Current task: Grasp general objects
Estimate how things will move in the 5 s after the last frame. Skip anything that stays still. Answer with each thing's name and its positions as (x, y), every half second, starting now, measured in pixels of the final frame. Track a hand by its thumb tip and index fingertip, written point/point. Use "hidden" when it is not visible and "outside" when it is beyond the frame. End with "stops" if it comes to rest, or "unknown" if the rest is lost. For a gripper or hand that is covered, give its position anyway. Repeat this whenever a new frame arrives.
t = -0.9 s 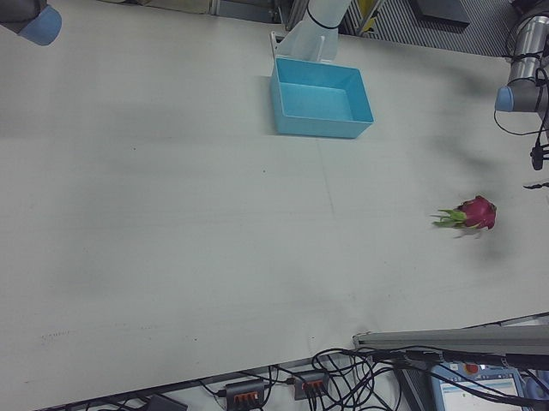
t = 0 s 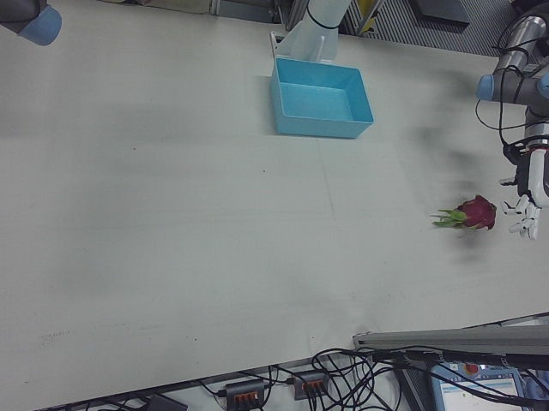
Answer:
pink dragon fruit: (469, 213) (469, 213) (469, 213) (469, 213) (469, 212) (469, 211) (468, 211) (466, 206) (463, 197) (449, 182) (418, 146)
right robot hand: (504, 205)/(533, 238) (491, 218)/(521, 242) (478, 231)/(510, 245) (471, 236)/(504, 248) (468, 234)/(498, 247) (466, 228)/(490, 244) (464, 223)/(483, 240) (462, 215)/(475, 233) (460, 205)/(468, 221) (447, 187)/(448, 201) (415, 147)/(409, 162)

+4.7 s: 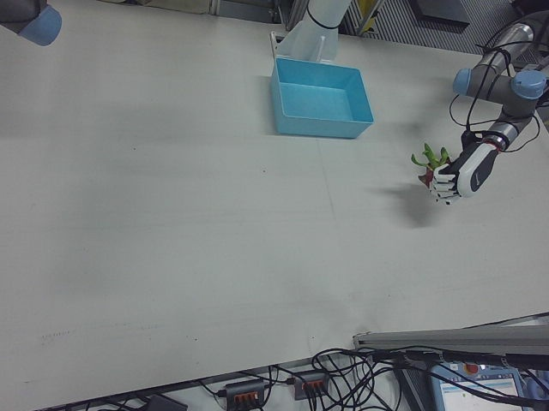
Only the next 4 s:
pink dragon fruit: (437, 171) (402, 123) (367, 76) (344, 66) (326, 72) (308, 79) (302, 81) stops
right robot hand: (435, 174)/(431, 187) (399, 124)/(390, 139) (362, 74)/(349, 91) (346, 56)/(329, 69) (339, 50)/(318, 60) (332, 45)/(307, 50) outside outside outside

